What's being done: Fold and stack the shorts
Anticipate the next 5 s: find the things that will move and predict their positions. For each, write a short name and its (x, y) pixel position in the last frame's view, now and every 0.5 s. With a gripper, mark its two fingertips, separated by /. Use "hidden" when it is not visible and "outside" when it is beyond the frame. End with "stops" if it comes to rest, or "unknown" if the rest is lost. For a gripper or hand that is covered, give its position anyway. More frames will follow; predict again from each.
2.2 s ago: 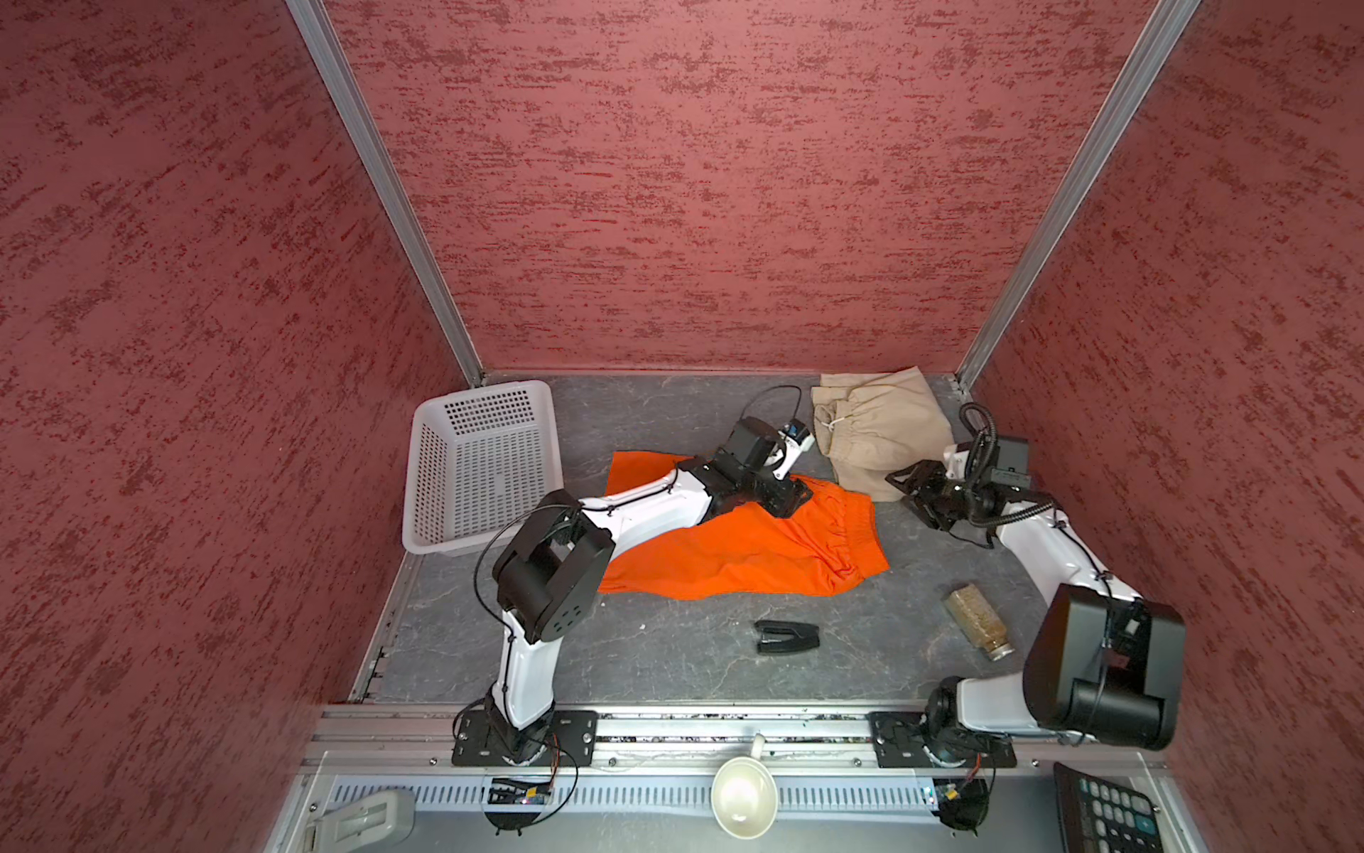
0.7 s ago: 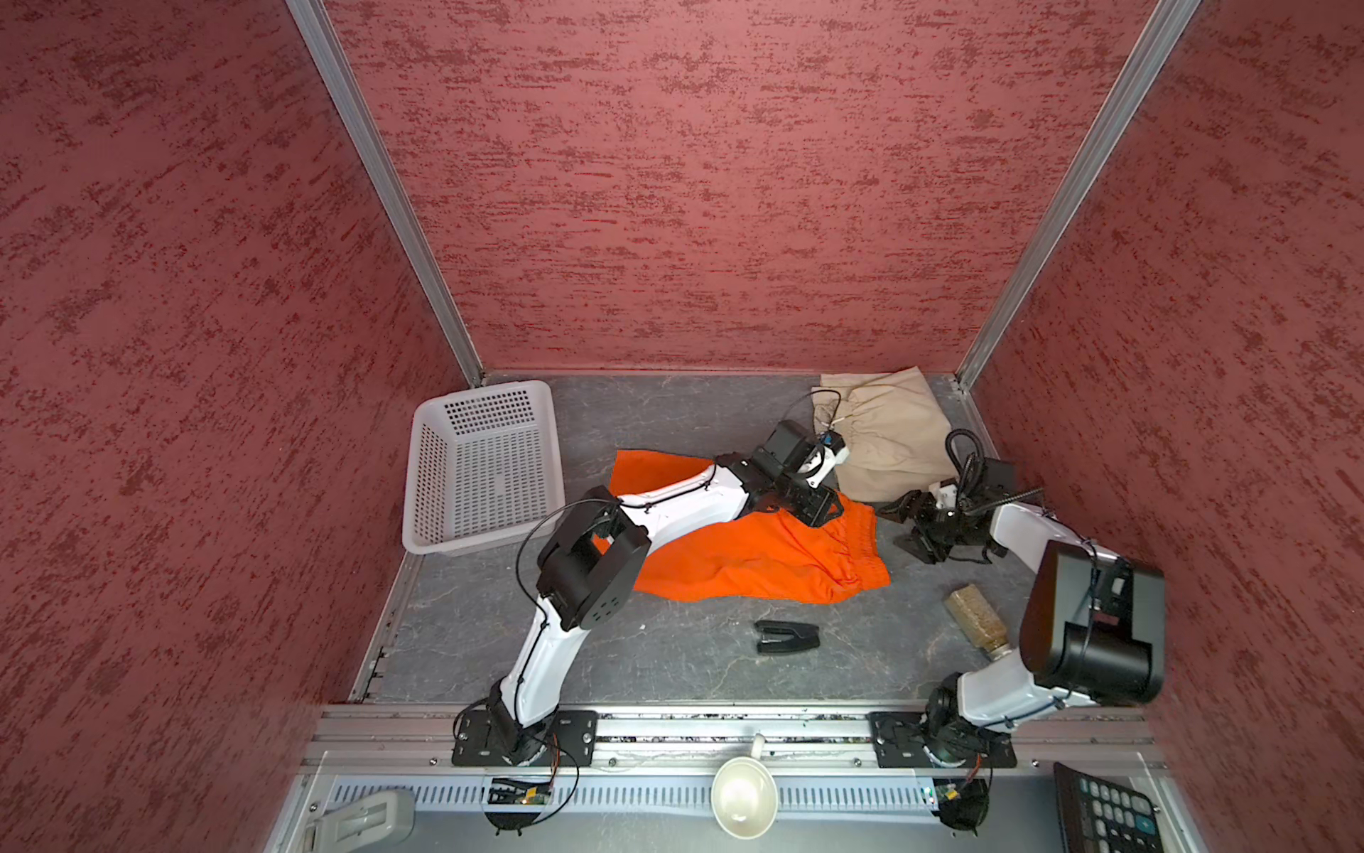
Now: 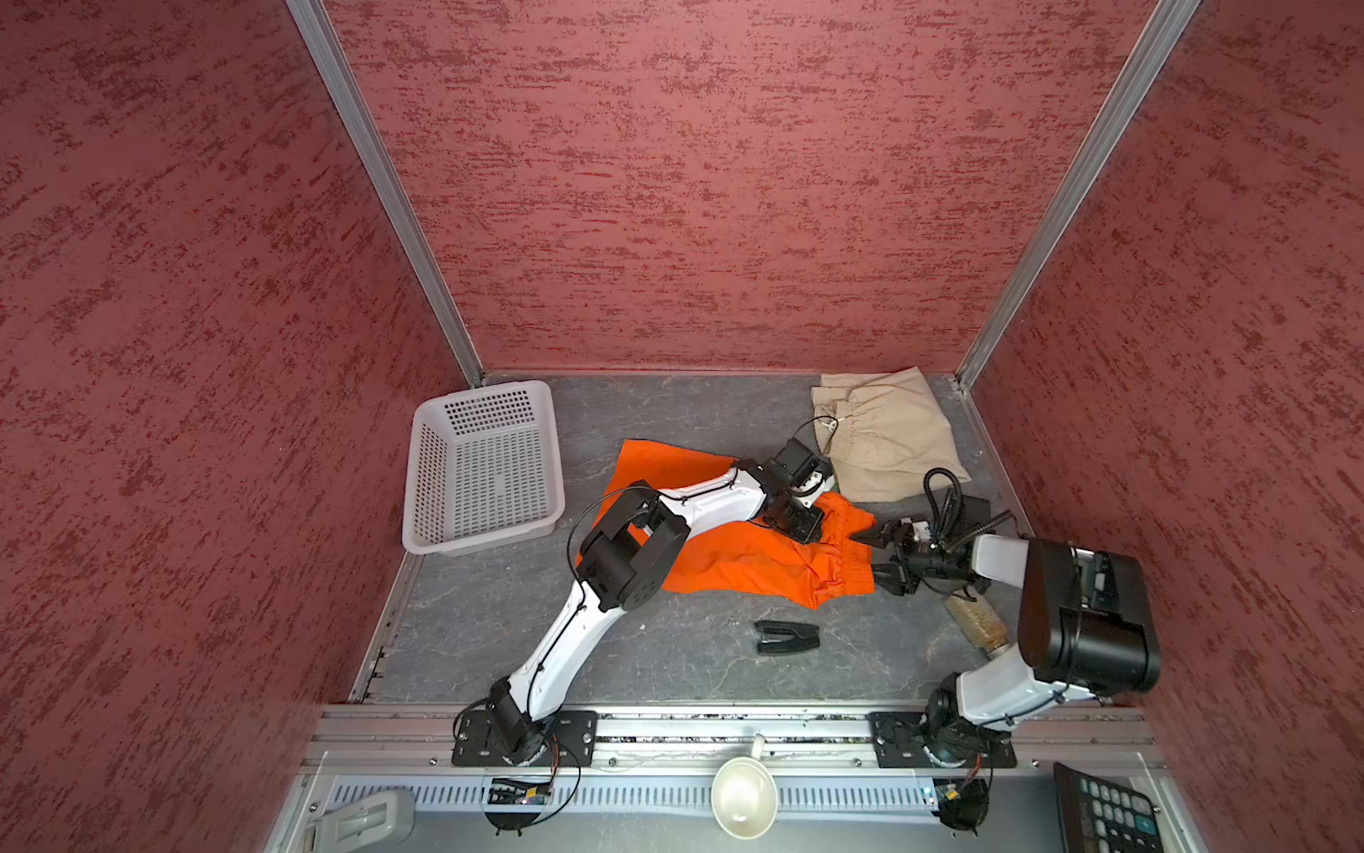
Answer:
orange shorts: (729, 529) (737, 529) (782, 508) (771, 493) (761, 495) (751, 498) stops
robot's left gripper: (813, 535)/(820, 539) (800, 526)/(812, 530) (697, 500)/(710, 498) (696, 525)/(704, 524) (687, 518)/(699, 516) (657, 468)/(671, 461) (658, 486)/(678, 472) (663, 486)/(676, 476) (670, 481)/(680, 474) (672, 472)/(683, 464) (703, 450)/(713, 447)
robot's right gripper: (849, 538)/(858, 569) (851, 543)/(853, 547) (887, 478)/(890, 481) (824, 430)/(828, 432) (722, 466)/(737, 470) (742, 441)/(755, 449) (729, 471)/(750, 480) (693, 447)/(716, 455) (694, 451)/(707, 455) (695, 454)/(710, 460) (801, 460)/(815, 474)

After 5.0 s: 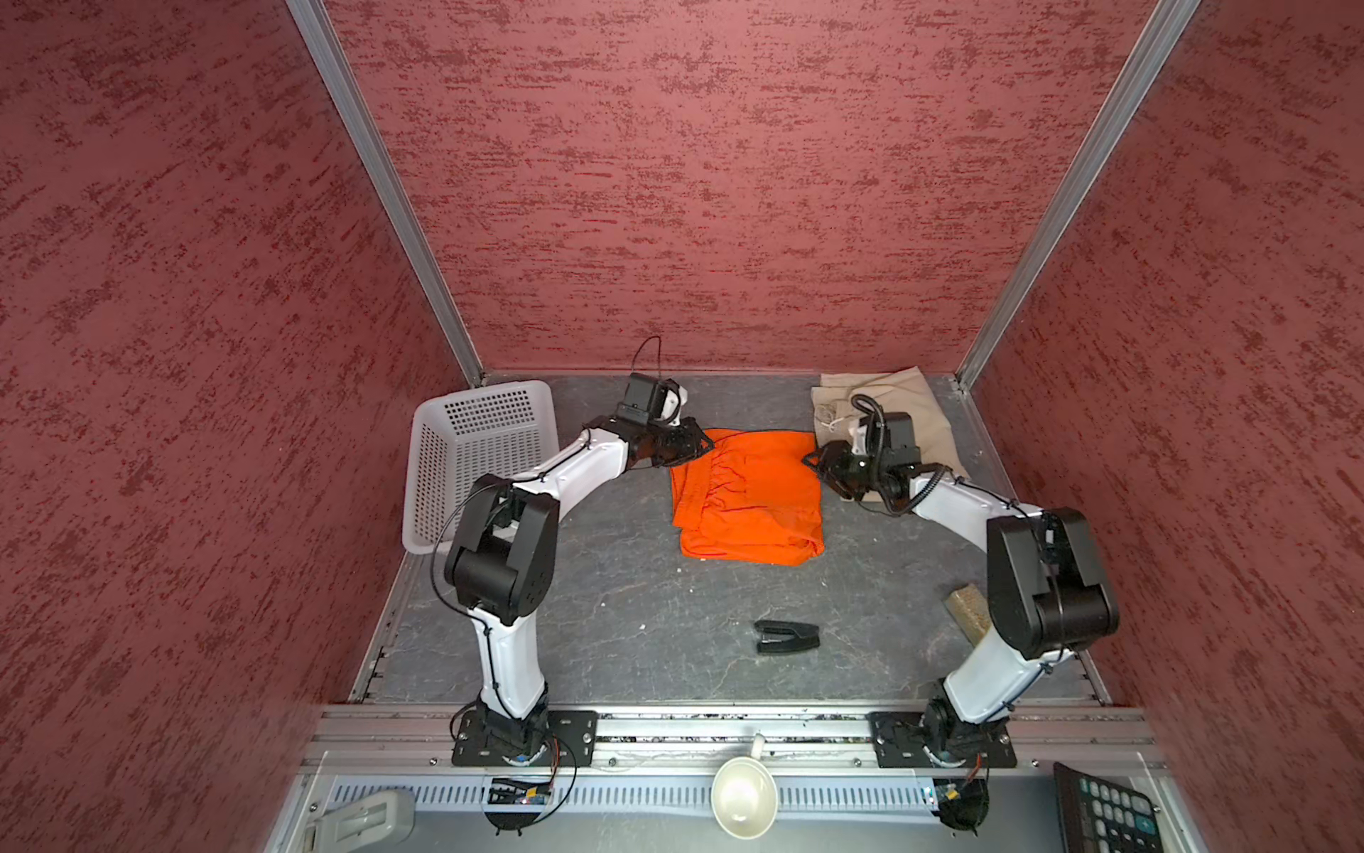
orange shorts: (748, 497) (746, 499) (746, 497) (744, 490) (781, 451) (818, 422) (843, 422) (868, 422) (883, 432) stops
robot's left gripper: (703, 450)/(713, 447) (702, 500)/(709, 499) (702, 500)/(709, 499) (700, 497)/(710, 495) (684, 477)/(695, 475) (673, 474)/(684, 471) (672, 473)/(684, 471) (672, 473)/(684, 470) (664, 467)/(680, 463) (621, 466)/(659, 457) (526, 484)/(582, 475)
robot's right gripper: (801, 460)/(815, 474) (808, 493)/(821, 508) (780, 478)/(790, 492) (776, 474)/(777, 474) (810, 398)/(811, 398) (835, 372)/(836, 372) (862, 363)/(864, 363) (886, 364)/(887, 364) (929, 407)/(954, 411) (949, 393)/(1002, 409) (929, 481)/(979, 502)

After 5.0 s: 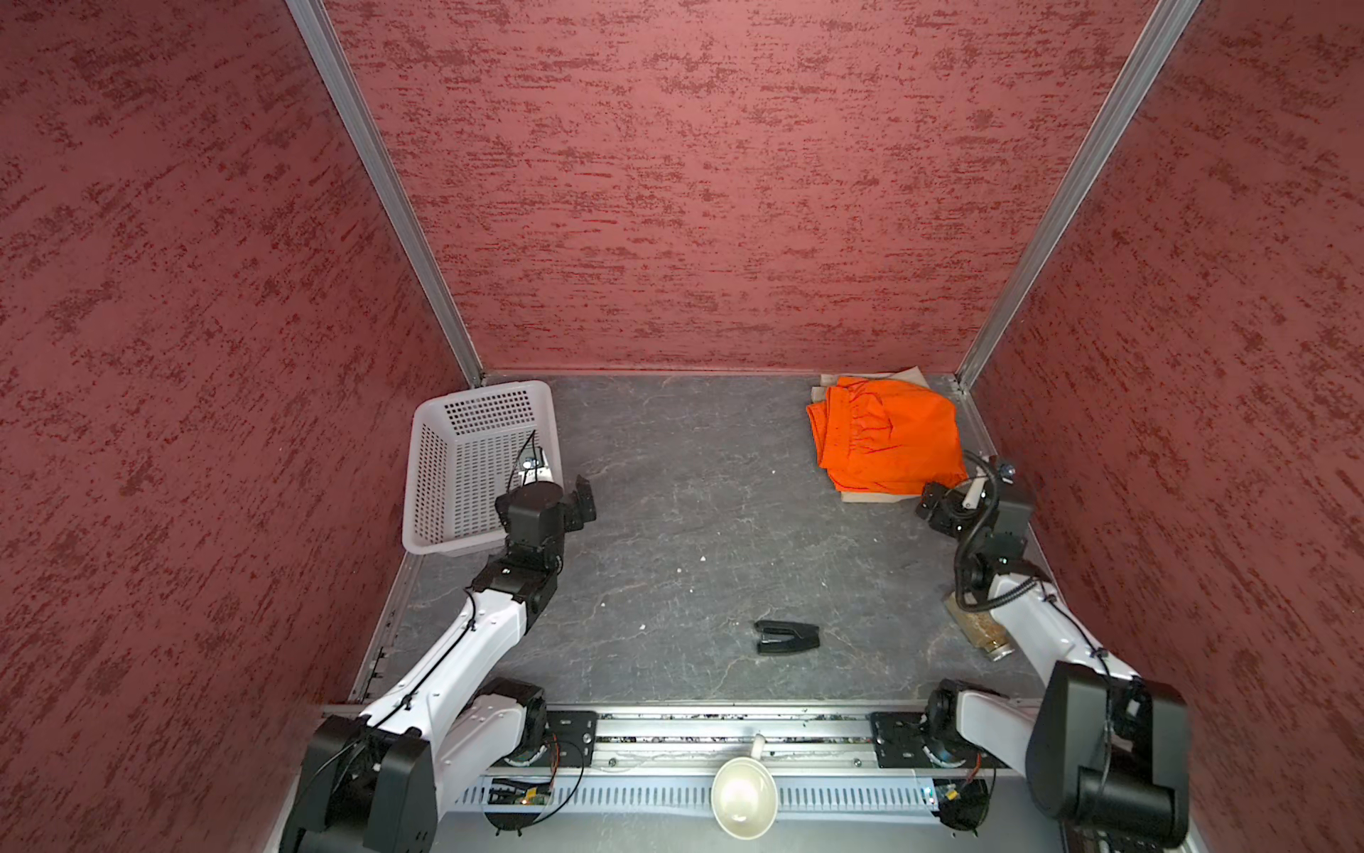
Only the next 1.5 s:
robot's right gripper: (926, 485)/(976, 506) (913, 491)/(961, 505) (897, 484)/(944, 491) (893, 475)/(942, 479)

